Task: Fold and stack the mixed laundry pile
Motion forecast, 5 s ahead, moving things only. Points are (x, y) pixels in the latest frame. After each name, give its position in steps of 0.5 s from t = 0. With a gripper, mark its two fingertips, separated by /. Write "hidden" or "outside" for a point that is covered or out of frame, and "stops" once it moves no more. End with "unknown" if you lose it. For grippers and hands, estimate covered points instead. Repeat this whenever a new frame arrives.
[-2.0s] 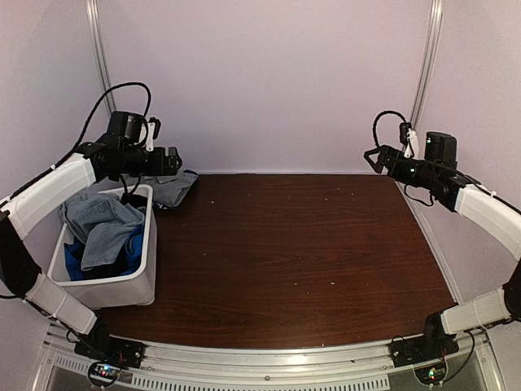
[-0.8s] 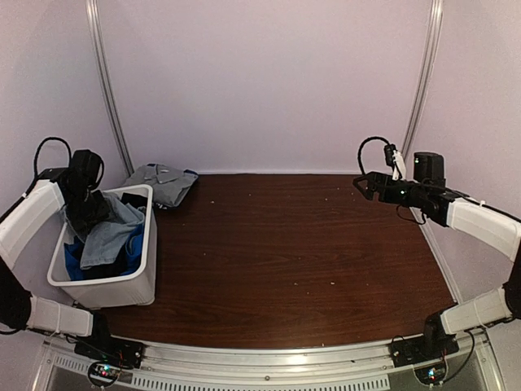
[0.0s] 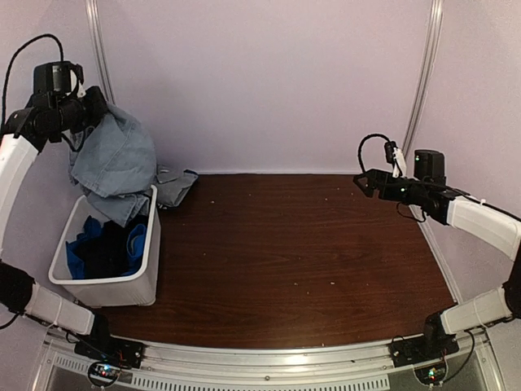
light blue denim skirt: (114, 165) (222, 136) (333, 231) (335, 232) (335, 232) (338, 270) (325, 288) stops
left gripper: (104, 108)/(106, 105) (208, 78)/(209, 75) (241, 184)/(243, 181) (249, 186)/(250, 183) (248, 190)/(251, 186) (245, 198)/(249, 194) (249, 241)/(252, 237) (247, 260)/(250, 255) (245, 271)/(248, 267) stops
right gripper: (353, 180)/(355, 177) (355, 176)/(357, 173) (358, 182)/(360, 178) (314, 181)/(318, 178) (292, 184)/(297, 181) (295, 241)/(299, 239) (309, 199)/(314, 196) (303, 235)/(319, 234) (303, 235)/(307, 232) (302, 197)/(307, 194) (296, 241)/(307, 237)

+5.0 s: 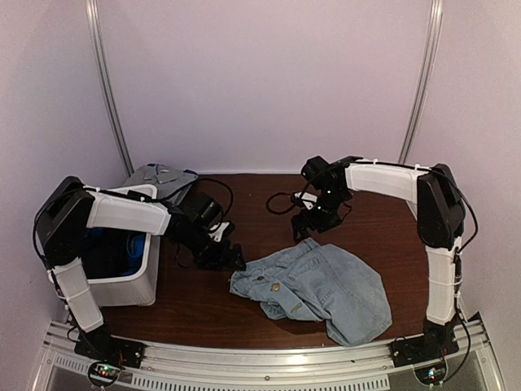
light blue denim skirt: (325, 288) (324, 286) (314, 233) (319, 235) (315, 244) (316, 253) (312, 252) (288, 276) (283, 282) (282, 280) (285, 263)
left gripper: (243, 270)/(246, 266) (239, 272)/(242, 268) (232, 234)/(235, 230) (236, 216)/(239, 212) (246, 214)/(250, 209) (262, 231)/(268, 225) (254, 229)/(257, 225) (226, 267)/(229, 264) (224, 271)/(226, 267) (218, 260)/(220, 256) (214, 256)/(216, 253)
right gripper: (296, 241)/(307, 237) (302, 238)/(305, 237) (316, 162)/(317, 158) (323, 173)/(324, 170) (319, 196)/(319, 193) (316, 214)/(317, 211) (324, 208)/(325, 205) (299, 229)/(303, 227) (278, 251)/(285, 249) (278, 277)/(285, 277) (306, 243)/(307, 240)

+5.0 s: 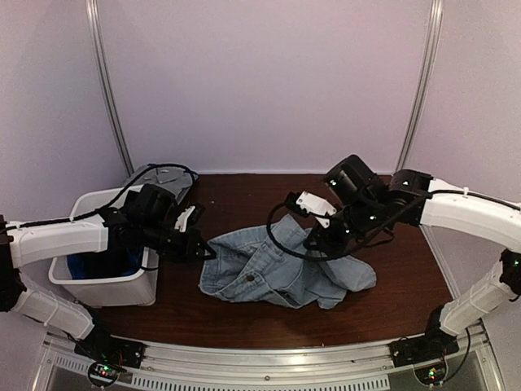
light blue denim skirt: (285, 266) (291, 229) (287, 188) (284, 232) (284, 283) (284, 283) (284, 279) (285, 240) (286, 201) (287, 162) (295, 239)
left gripper: (213, 258)/(216, 255) (217, 217)/(219, 214) (210, 154)/(211, 151) (203, 158)/(209, 153) (201, 188)/(217, 179) (219, 216)/(229, 210) (234, 237)/(239, 233) (224, 193)/(227, 189) (213, 148)/(215, 144) (203, 103)/(204, 100) (217, 152)/(219, 149)
right gripper: (304, 246)/(306, 243) (329, 194)/(330, 191) (347, 137)/(348, 134) (355, 157)/(363, 157) (342, 196)/(365, 204) (327, 203)/(345, 209) (314, 206)/(328, 210) (333, 168)/(342, 169) (352, 129)/(357, 129) (370, 91)/(371, 88) (349, 143)/(365, 146)

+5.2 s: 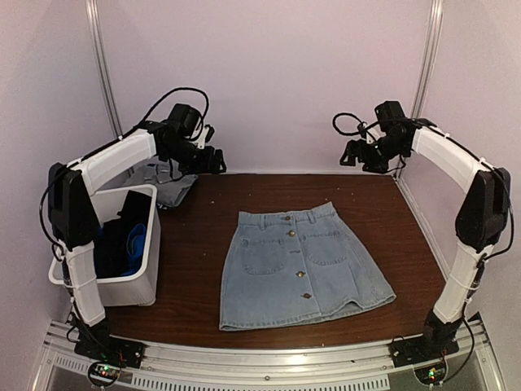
light blue denim skirt: (298, 270) (298, 270) (297, 265) (296, 262) (294, 260) (292, 258) (287, 258) (285, 258) (281, 257) (277, 255) (277, 255)
white plastic laundry bin: (108, 248) (108, 248) (108, 248) (109, 246) (109, 242) (110, 237) stops
left gripper: (222, 172)/(225, 169) (248, 221)/(253, 217) (253, 225)/(261, 222) (256, 231)/(264, 229) (253, 240)/(261, 239) (251, 249)/(259, 249) (248, 238)/(255, 237) (251, 247)/(259, 246) (246, 256)/(253, 256) (219, 269)/(226, 266) (202, 299)/(210, 295)
right gripper: (340, 164)/(363, 169) (332, 211)/(350, 215) (331, 257)/(347, 260) (331, 283)/(346, 286) (331, 279)/(345, 280) (331, 275)/(344, 275) (323, 266)/(337, 267) (323, 267)/(338, 268) (326, 272)/(340, 273) (335, 282)/(351, 285) (347, 295)/(363, 299)

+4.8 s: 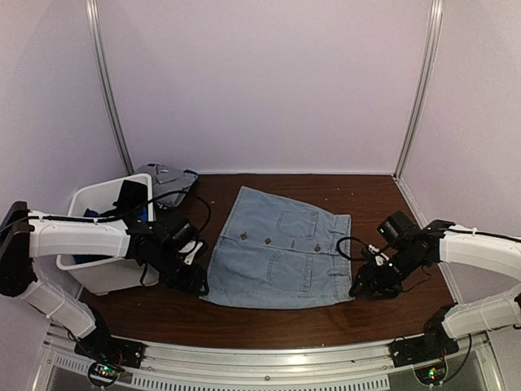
light blue denim skirt: (277, 255) (277, 255) (277, 255) (278, 256) (279, 258) (279, 257) (281, 250) (282, 242) (283, 246) (281, 265) (282, 263)
left gripper: (201, 296)/(208, 292) (203, 303)/(211, 298) (211, 303)/(215, 299) (210, 305)/(213, 301) (209, 305)/(212, 302) (208, 302)/(211, 299) (216, 266)/(219, 263) (224, 230)/(227, 227) (227, 243)/(230, 240) (215, 253)/(218, 249) (215, 235)/(219, 231)
right gripper: (350, 295)/(367, 298) (344, 296)/(357, 300) (346, 297)/(353, 300) (348, 299)/(352, 301) (351, 301)/(354, 302) (352, 297)/(355, 299) (352, 273)/(356, 274) (353, 248)/(356, 250) (350, 251)/(354, 253) (355, 260)/(358, 262) (357, 248)/(361, 251)

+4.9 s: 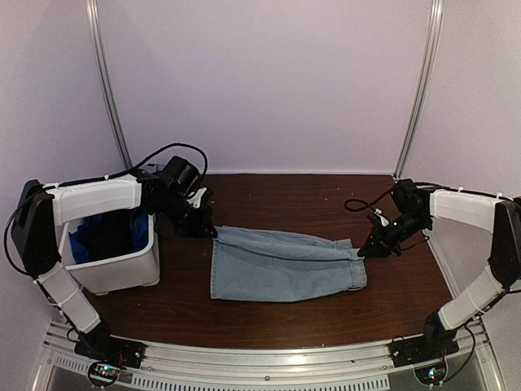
light blue denim skirt: (282, 264) (282, 260) (282, 260) (282, 265) (283, 284) (283, 292) stops
left gripper: (215, 238)/(217, 235) (218, 221)/(225, 218) (223, 229)/(234, 226) (231, 266)/(244, 262) (220, 290)/(237, 285) (216, 280)/(231, 276) (216, 273)/(226, 270) (216, 275)/(223, 273) (215, 275)/(222, 272) (218, 272)/(222, 270) (211, 265)/(215, 263)
right gripper: (357, 254)/(360, 256) (355, 225)/(364, 232) (345, 220)/(358, 228) (327, 245)/(340, 247) (330, 251)/(342, 251) (345, 256)/(353, 255) (348, 264)/(354, 262) (352, 273)/(364, 275) (350, 270)/(361, 273) (350, 267)/(354, 269) (357, 255)/(360, 257)

